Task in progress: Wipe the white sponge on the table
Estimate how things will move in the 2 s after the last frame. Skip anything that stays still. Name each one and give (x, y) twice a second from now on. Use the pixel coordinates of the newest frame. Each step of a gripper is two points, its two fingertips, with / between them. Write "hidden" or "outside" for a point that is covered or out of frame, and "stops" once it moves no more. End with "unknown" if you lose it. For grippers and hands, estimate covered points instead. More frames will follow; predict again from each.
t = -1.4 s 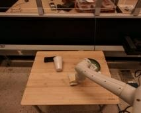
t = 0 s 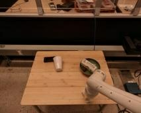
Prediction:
white sponge: (87, 97) (78, 101) (69, 98) (69, 91) (70, 84)
robot's right gripper: (88, 98)/(87, 98) (79, 102)/(78, 102) (69, 100)/(69, 100) (65, 92)/(64, 93) (70, 85)/(69, 85)

